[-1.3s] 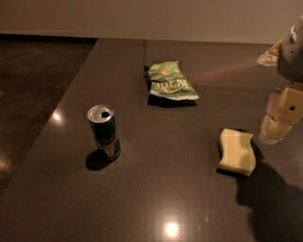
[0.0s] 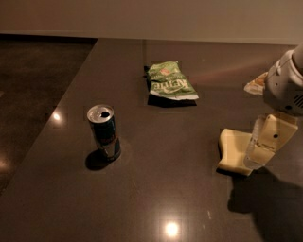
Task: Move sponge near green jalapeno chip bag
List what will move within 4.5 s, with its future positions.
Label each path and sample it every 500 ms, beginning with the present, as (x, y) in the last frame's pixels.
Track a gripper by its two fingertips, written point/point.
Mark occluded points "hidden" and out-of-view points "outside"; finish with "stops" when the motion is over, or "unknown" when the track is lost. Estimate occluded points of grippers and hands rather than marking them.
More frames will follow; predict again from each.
yellow sponge: (236, 152) (236, 152) (236, 152) (236, 152) (236, 152) (233, 146) (222, 128) (207, 105) (195, 95) (187, 92)
robot gripper: (251, 165)/(246, 89) (246, 172)/(240, 99) (241, 179)/(235, 108) (238, 184)/(231, 116) (236, 182)/(228, 124) (231, 168)/(227, 126) (218, 147)/(217, 112) (202, 123)/(204, 91) (190, 113)/(192, 81) (183, 109)/(185, 78)

